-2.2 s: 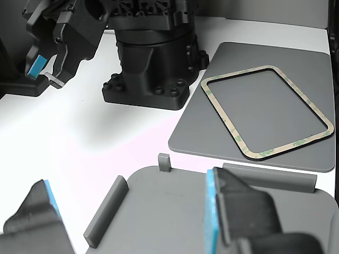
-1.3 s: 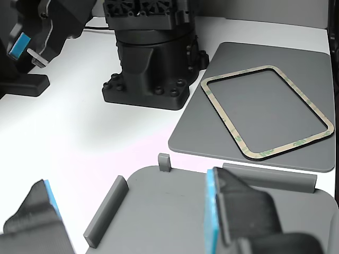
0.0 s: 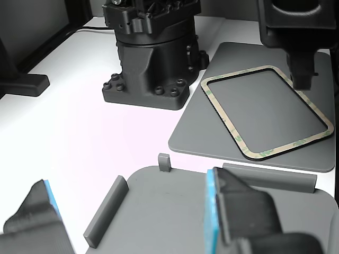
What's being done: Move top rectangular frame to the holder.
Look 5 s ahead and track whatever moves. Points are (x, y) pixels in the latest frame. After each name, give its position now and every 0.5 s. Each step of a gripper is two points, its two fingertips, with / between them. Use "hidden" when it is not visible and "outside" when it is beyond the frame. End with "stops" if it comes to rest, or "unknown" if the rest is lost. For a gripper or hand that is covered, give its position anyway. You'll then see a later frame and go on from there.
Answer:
rectangular frame with adhesive backing: (266, 108) (266, 108) (266, 108) (266, 108) (266, 108) (266, 108) (266, 108) (266, 108) (266, 108) (266, 109) (285, 100)
right gripper: (302, 90)/(299, 81) (329, 113)/(314, 99) (329, 130)/(311, 114) (323, 145)/(304, 128) (320, 147)/(303, 131) (318, 148)/(302, 134) (316, 150)/(302, 137) (315, 149)/(303, 137) (314, 148)/(304, 137) (314, 148)/(305, 139) (317, 137)/(313, 130)

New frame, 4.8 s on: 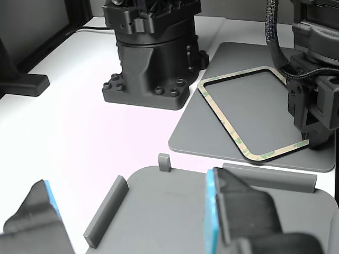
rectangular frame with adhesive backing: (265, 110) (315, 85) (318, 90) (290, 116) (255, 154) (234, 185) (222, 211) (221, 213) (219, 216) (219, 219) (219, 222)
right gripper: (314, 148)/(306, 140) (322, 120)/(324, 114) (269, 111)/(280, 109) (183, 119)/(201, 123) (128, 151)/(142, 157) (99, 178)/(112, 186) (88, 204)/(103, 211) (88, 208)/(103, 215) (88, 211)/(103, 218) (89, 215)/(104, 221) (90, 218)/(104, 224)

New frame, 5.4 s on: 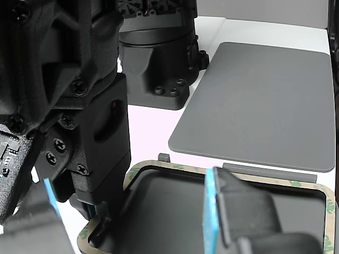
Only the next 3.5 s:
rectangular frame with adhesive backing: (219, 225) (219, 228) (219, 230) (220, 232) stops
right gripper: (91, 220)/(104, 226) (91, 224)/(105, 230) (79, 216)/(98, 226) (57, 200)/(86, 217) (36, 185)/(73, 208) (20, 125)/(51, 142) (11, 70)/(35, 79) (26, 76)/(51, 85)

